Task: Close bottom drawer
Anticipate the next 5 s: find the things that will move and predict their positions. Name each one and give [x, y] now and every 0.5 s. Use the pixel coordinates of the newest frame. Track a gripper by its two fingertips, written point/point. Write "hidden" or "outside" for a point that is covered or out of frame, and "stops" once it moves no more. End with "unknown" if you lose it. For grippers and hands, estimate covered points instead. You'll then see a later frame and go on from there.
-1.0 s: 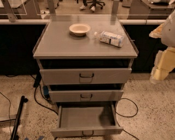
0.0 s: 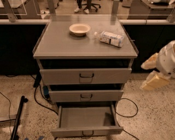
robot gripper with yellow fingers: [141, 66]/[141, 88] [138, 76]/[138, 91] [135, 86]/[135, 95] [130, 94]/[131, 98] [125, 99]/[125, 103] [119, 104]/[119, 107] [118, 108]/[118, 110] [117, 108]/[117, 110] [115, 112]/[115, 115] [113, 116]/[113, 118] [111, 120]/[112, 122]

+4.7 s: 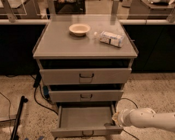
grey drawer with black handle: [87, 121] [87, 121] [87, 121] [87, 121] [87, 121] [87, 121] [87, 121] [87, 121] [87, 121] [87, 117] [87, 113]
robot gripper with yellow fingers: [112, 117]/[113, 119] [110, 121]/[111, 123] [109, 125]/[109, 126] [107, 128]/[107, 130] [104, 132]/[105, 133] [102, 135]/[102, 137] [102, 135]/[100, 138] [102, 134]/[99, 139] [103, 132]/[98, 139] [102, 126]/[97, 139] [102, 121]/[97, 138]

